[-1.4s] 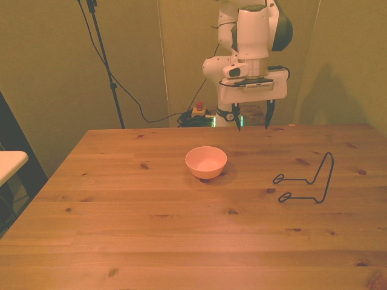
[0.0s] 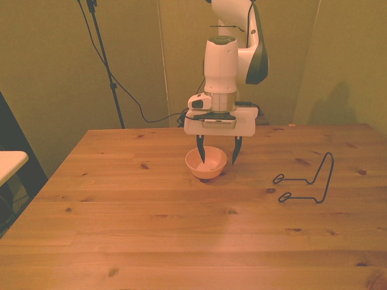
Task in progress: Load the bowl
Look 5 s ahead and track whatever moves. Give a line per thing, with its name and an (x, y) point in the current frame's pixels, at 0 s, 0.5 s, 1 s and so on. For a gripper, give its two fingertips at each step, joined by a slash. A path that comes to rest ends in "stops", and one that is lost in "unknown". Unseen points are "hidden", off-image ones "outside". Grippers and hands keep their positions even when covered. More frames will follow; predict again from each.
pink bowl: (206, 163) (206, 163) (207, 162) (214, 157) (254, 137) (291, 144) (300, 156) (305, 163) (308, 169) (303, 172) (304, 176)
robot gripper: (204, 164)/(233, 165) (212, 167)/(232, 168) (220, 167)/(230, 169) (230, 156)/(235, 159) (271, 124)/(277, 130) (306, 130)/(314, 133) (311, 141)/(319, 142) (314, 147)/(322, 148) (316, 153)/(325, 153) (310, 156)/(319, 157) (315, 161)/(319, 156)

